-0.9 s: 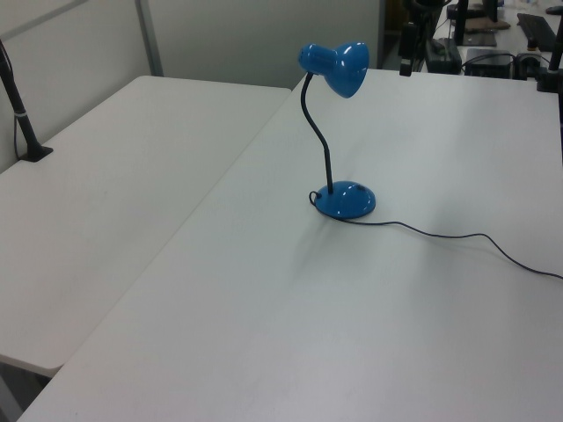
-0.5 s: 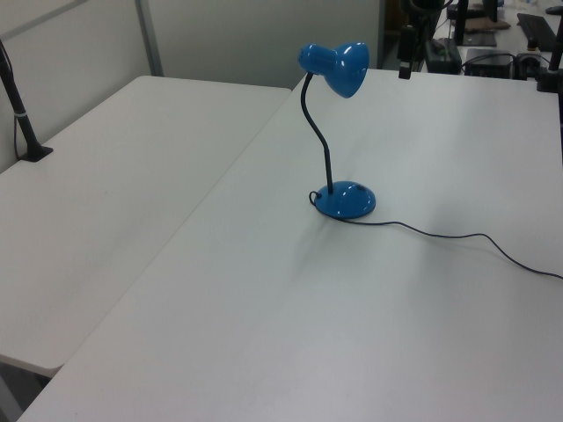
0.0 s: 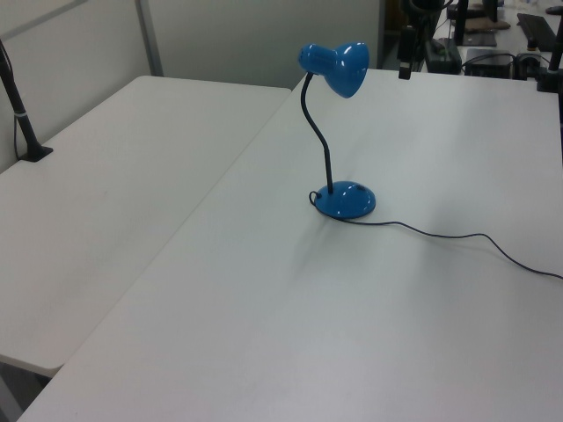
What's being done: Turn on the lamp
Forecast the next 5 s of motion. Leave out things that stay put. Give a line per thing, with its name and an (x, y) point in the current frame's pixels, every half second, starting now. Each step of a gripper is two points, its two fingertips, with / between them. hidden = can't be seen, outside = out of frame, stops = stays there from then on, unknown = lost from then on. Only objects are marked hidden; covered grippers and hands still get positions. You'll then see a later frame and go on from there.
gripper: (416, 62)/(404, 79) (420, 70)/(422, 87) (434, 91)/(444, 107) (421, 147)/(427, 161) (390, 176)/(390, 176) (365, 182)/(365, 182) (361, 188)/(361, 188) (362, 187)/(361, 187) (359, 186)/(358, 186) (356, 180)/(356, 180) (356, 182)/(356, 182)

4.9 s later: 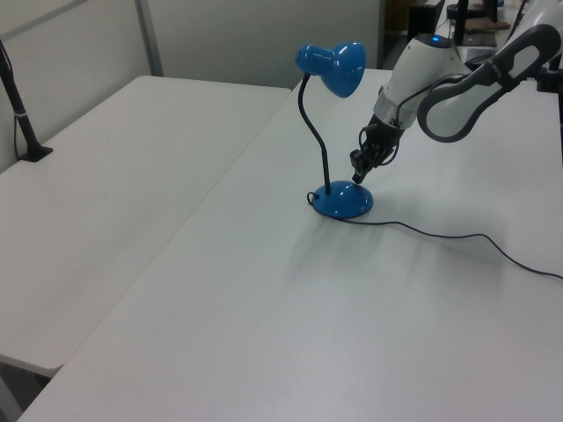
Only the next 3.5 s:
gripper: (356, 182)/(356, 182) (353, 180)/(353, 180) (351, 180)/(351, 180) (351, 182)/(351, 182) (351, 183)/(351, 183) (352, 184)/(351, 184) (379, 184)/(379, 184) (437, 149)/(436, 151)

